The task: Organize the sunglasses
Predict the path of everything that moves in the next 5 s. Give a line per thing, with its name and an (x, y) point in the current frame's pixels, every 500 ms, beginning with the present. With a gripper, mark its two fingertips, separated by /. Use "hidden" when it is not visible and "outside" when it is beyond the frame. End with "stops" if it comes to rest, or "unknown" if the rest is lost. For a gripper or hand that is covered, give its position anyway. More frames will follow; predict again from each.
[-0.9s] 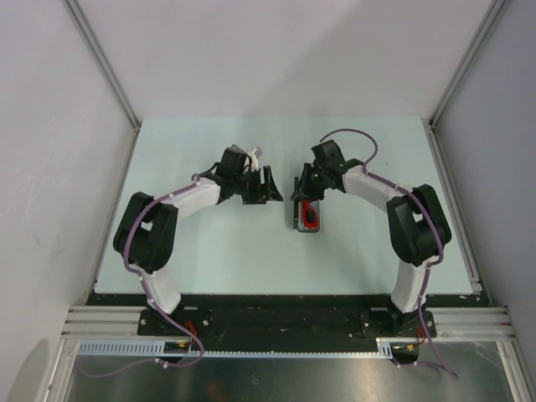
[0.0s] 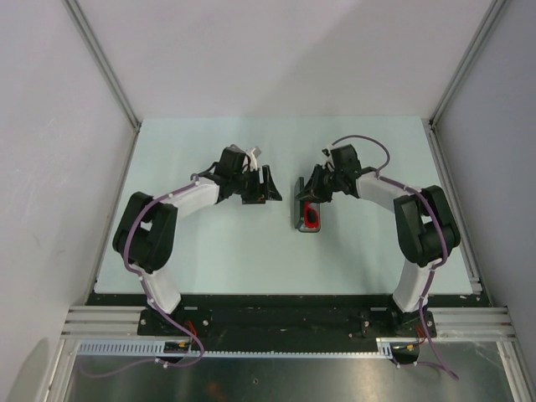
dark glasses case: (307, 206) (309, 206) (311, 206) (311, 206) (311, 206) (312, 207) (314, 208) (317, 210) (313, 213) (295, 217) (294, 217)
robot's left gripper: (265, 201)/(281, 198) (265, 201)/(280, 198) (265, 201)/(281, 198) (266, 201)/(281, 198) (266, 202)/(281, 199) (266, 202)/(281, 199) (267, 202)/(282, 199) (268, 203)/(284, 200) (279, 211)/(300, 215) (276, 218)/(299, 225) (273, 224)/(296, 232)
robot's right gripper: (299, 199)/(300, 200) (301, 199)/(303, 200) (303, 199)/(304, 200) (306, 200)/(307, 200) (308, 200)/(309, 201) (313, 202)/(315, 203) (318, 206)/(322, 209) (318, 206)/(327, 211) (313, 208)/(324, 214) (291, 211)/(302, 219) (288, 210)/(299, 220)

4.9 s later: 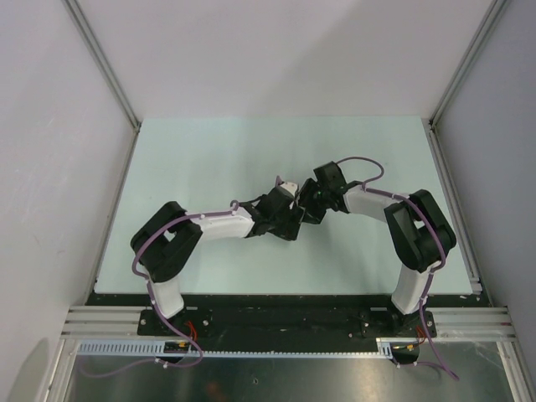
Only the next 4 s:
dark glasses case: (294, 217) (293, 217) (293, 217) (296, 218) (292, 217) (287, 214) (282, 211) (277, 209) (277, 209)
robot's left gripper: (273, 224)/(296, 232) (275, 225)/(294, 231) (274, 224)/(294, 231) (273, 225)/(297, 233) (273, 224)/(297, 233) (258, 210)/(283, 215) (237, 190)/(264, 191) (222, 187)/(250, 188) (198, 166)/(229, 167)
robot's right gripper: (288, 210)/(299, 220) (286, 209)/(299, 220) (298, 208)/(312, 219) (300, 214)/(313, 221) (301, 218)/(308, 221) (300, 217)/(306, 219) (289, 209)/(295, 210) (302, 182)/(327, 183) (365, 158)/(398, 165)

